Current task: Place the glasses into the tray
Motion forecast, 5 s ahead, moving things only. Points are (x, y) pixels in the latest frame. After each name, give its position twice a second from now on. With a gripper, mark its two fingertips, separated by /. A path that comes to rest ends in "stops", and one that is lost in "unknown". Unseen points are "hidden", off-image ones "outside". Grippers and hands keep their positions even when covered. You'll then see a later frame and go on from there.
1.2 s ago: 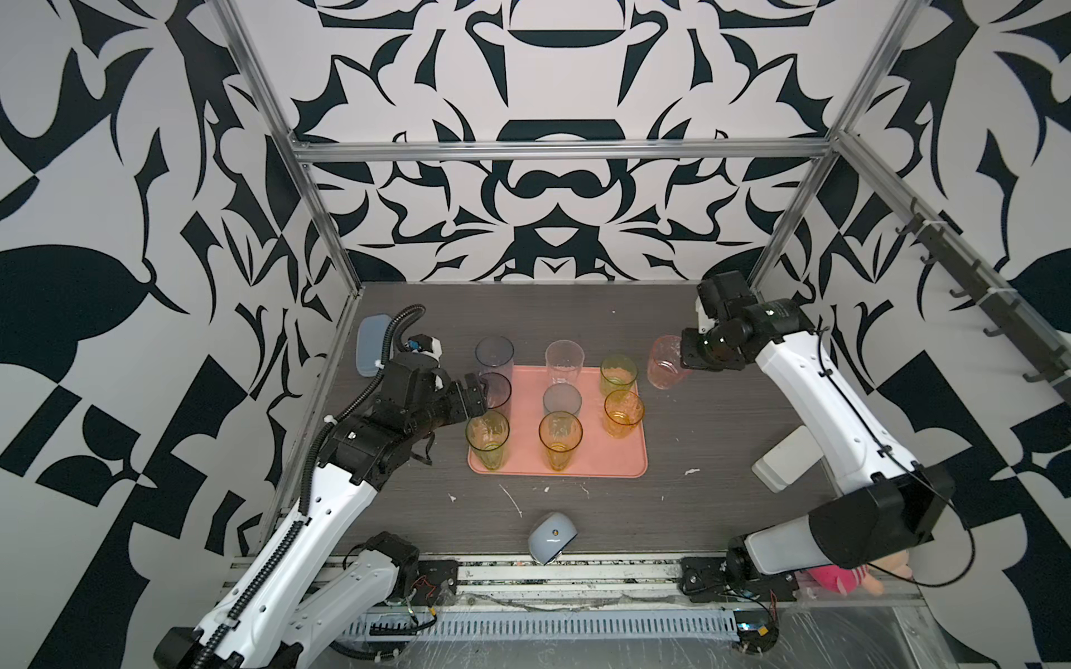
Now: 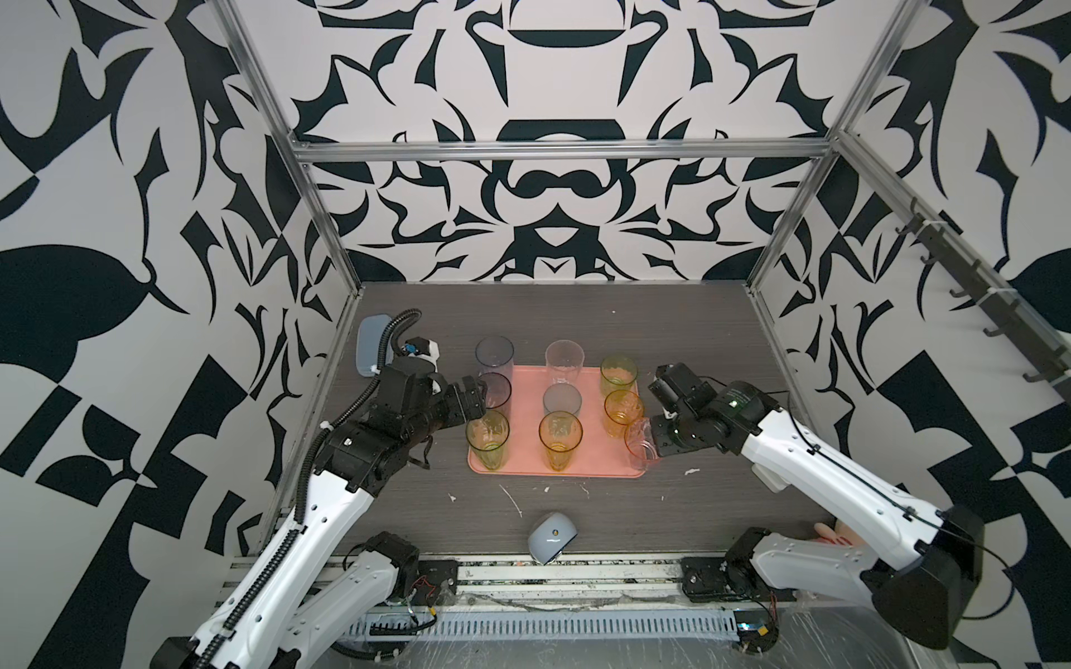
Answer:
robot's left gripper: (441, 396)/(485, 386) (442, 399)/(486, 388) (442, 401)/(486, 390) (442, 402)/(486, 391) (442, 402)/(486, 391) (437, 404)/(481, 393) (399, 370)/(450, 359) (354, 370)/(404, 356) (360, 389)/(405, 376) (372, 389)/(414, 376) (373, 387)/(415, 374)
robot's right gripper: (667, 437)/(667, 437) (658, 449)/(659, 449) (650, 446)/(651, 445) (647, 446)/(647, 446) (640, 447)/(650, 447) (636, 435)/(653, 433) (650, 381)/(685, 377) (682, 359)/(728, 363) (692, 379)/(736, 386) (674, 384)/(715, 384) (672, 385)/(714, 385)

